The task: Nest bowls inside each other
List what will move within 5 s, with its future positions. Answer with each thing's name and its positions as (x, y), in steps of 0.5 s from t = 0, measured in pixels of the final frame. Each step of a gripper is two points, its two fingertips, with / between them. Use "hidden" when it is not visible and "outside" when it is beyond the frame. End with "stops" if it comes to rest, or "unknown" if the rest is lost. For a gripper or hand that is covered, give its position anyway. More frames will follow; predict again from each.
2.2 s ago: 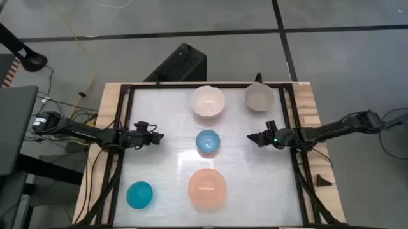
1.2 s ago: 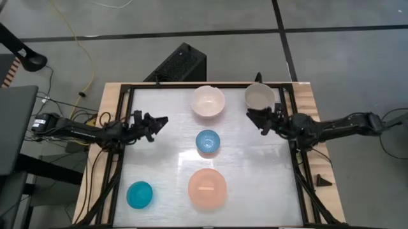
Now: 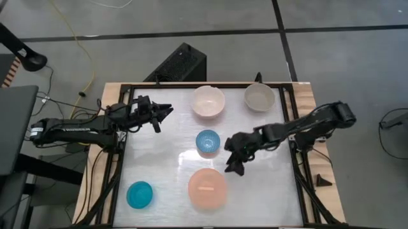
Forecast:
peach plastic bowl: (207, 189) (208, 189) (208, 190) (203, 173) (205, 136) (207, 99) stops
robot's right gripper: (224, 172)/(226, 164) (216, 179)/(220, 172) (211, 179)/(212, 176) (199, 166)/(199, 165) (205, 127)/(205, 126) (215, 90)/(216, 89) (213, 89)/(213, 88) (216, 88)/(218, 87) (213, 85)/(220, 79) (240, 93)/(247, 87) (250, 110)/(257, 103)

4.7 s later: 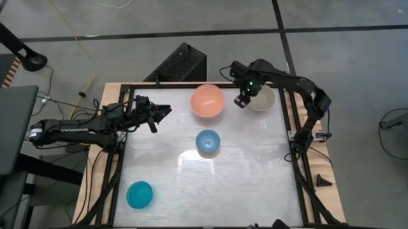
grey-beige bowl: (259, 98) (258, 98) (257, 99) (238, 90) (216, 91) (207, 89) (207, 93) (208, 97) stops
robot's right gripper: (245, 103)/(251, 96) (252, 112)/(258, 106) (251, 113)/(252, 113) (235, 94)/(235, 93) (215, 103)/(215, 102) (206, 106)/(206, 105) (210, 112)/(210, 111) (210, 111)/(211, 105) (202, 122)/(203, 113) (205, 150)/(205, 141) (208, 155)/(210, 147)

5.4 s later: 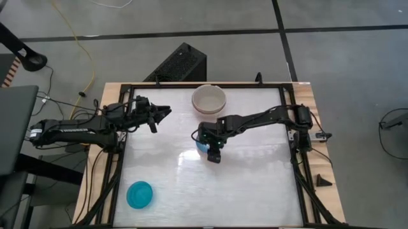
light blue and tan bowl: (208, 142) (209, 142) (202, 133) (204, 102) (210, 96) stops
teal bowl: (140, 195) (140, 195) (140, 195) (140, 195) (140, 195) (140, 195) (140, 195) (141, 197) (157, 174) (182, 135) (207, 101)
robot's left gripper: (170, 107)/(171, 109) (170, 107)/(171, 109) (169, 106)/(170, 109) (169, 106)/(170, 108) (170, 110)/(171, 112) (161, 151)/(161, 154) (146, 175)/(146, 179) (142, 183)/(142, 188) (148, 192)/(148, 192) (189, 150)/(189, 150) (207, 95)/(207, 95)
robot's right gripper: (208, 157)/(210, 149) (209, 158)/(209, 155) (201, 146)/(202, 145) (199, 109)/(199, 108) (207, 103)/(208, 102) (205, 105)/(206, 103) (209, 108)/(210, 105) (203, 101)/(207, 94) (220, 83)/(224, 76) (229, 96)/(233, 87) (230, 107)/(234, 98)

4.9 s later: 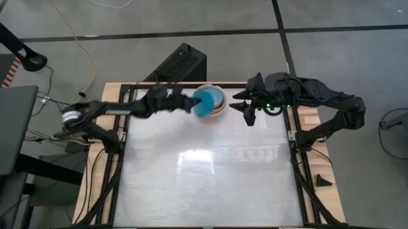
teal bowl: (203, 104) (215, 96) (213, 97) (209, 96) stops
robot's left gripper: (202, 99)/(202, 99) (214, 89)/(214, 89) (208, 94)/(208, 94) (202, 94)/(202, 94) (203, 86)/(209, 91) (213, 91)/(217, 96) (213, 88)/(214, 88) (207, 82)/(207, 82) (213, 85)/(213, 85) (216, 98)/(216, 98) (207, 107)/(207, 107)
robot's right gripper: (230, 105)/(233, 96) (243, 111)/(246, 102) (253, 112)/(256, 103) (253, 112)/(257, 103) (253, 112)/(257, 103) (253, 113)/(257, 104) (254, 117)/(257, 107) stops

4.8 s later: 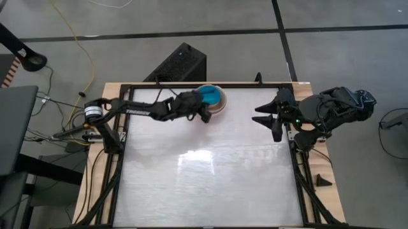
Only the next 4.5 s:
robot's left gripper: (210, 103)/(210, 103) (207, 104)/(207, 104) (190, 93)/(190, 93) (171, 106)/(171, 106) (161, 116)/(161, 116) (158, 122)/(158, 122) (159, 127)/(159, 127) (159, 129)/(159, 129) (161, 132)/(161, 132) (162, 133)/(162, 133)
robot's right gripper: (253, 119)/(256, 110) (253, 119)/(256, 110) (258, 127)/(260, 119) (270, 123)/(269, 117) (278, 116)/(276, 111) (269, 123)/(268, 118) (264, 128)/(263, 124) (259, 134)/(259, 130) (256, 135)/(258, 130) (256, 136)/(258, 130)

